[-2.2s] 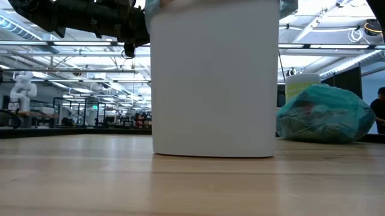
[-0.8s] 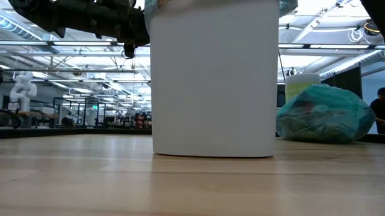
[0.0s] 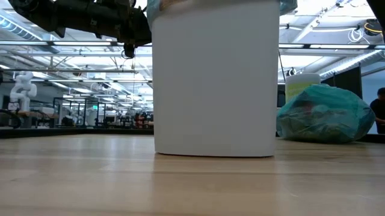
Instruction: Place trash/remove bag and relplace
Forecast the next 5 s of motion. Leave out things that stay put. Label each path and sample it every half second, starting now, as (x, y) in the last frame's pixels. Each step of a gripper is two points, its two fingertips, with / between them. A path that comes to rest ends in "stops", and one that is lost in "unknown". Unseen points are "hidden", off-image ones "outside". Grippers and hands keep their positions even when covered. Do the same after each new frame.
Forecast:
robot's left gripper: (171, 35)/(171, 35) (171, 35)/(171, 35) (171, 35)/(171, 35) (171, 35)/(171, 35) (171, 35)/(171, 35) (160, 43)/(160, 43) (154, 40)/(154, 40) (164, 38)/(164, 38) (176, 47)/(176, 47) (175, 47)/(175, 47) (158, 27)/(158, 27)
robot's right gripper: (216, 61)/(216, 61) (214, 32)/(214, 32) (226, 50)/(226, 50) (221, 53)/(221, 53) outside outside outside (274, 11)/(274, 11) (258, 20)/(258, 20) (252, 37)/(252, 37) (274, 24)/(274, 24)

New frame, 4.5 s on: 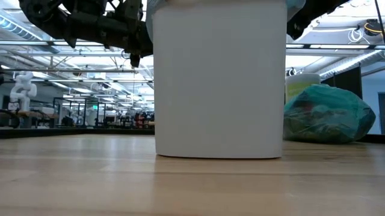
white trash bin: (219, 66) (219, 66) (219, 66) (219, 66) (215, 66) (195, 69) (180, 71) (180, 71) (194, 73) stops
light blue bin liner: (223, 4) (223, 4) (223, 4) (223, 4) (218, 5) (197, 8) (183, 11) (185, 14) (197, 17) stops
robot's left gripper: (175, 47)/(175, 47) (158, 27)/(158, 27) (125, 19)/(125, 19) (113, 13)/(113, 13) (125, 18)/(125, 18) (137, 31)/(137, 31) (145, 38)/(145, 38) (149, 39)/(149, 39) (151, 47)/(151, 47) (138, 34)/(138, 34) (122, 47)/(122, 47)
robot's right gripper: (252, 37)/(252, 37) (274, 24)/(274, 24) (291, 6)/(291, 6) (324, 3)/(324, 3) (284, 19)/(284, 19) (251, 38)/(251, 38) (238, 45)/(238, 45) (231, 55)/(231, 55) (266, 71)/(266, 71) (282, 11)/(282, 11) (278, 17)/(278, 17)

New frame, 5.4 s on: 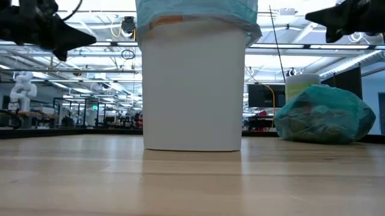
robot's left gripper: (99, 43)/(99, 43) (102, 54)/(102, 54) (103, 61)/(103, 61) stops
robot's right gripper: (305, 16)/(305, 16) (293, 47)/(293, 47) (290, 75)/(290, 75) stops

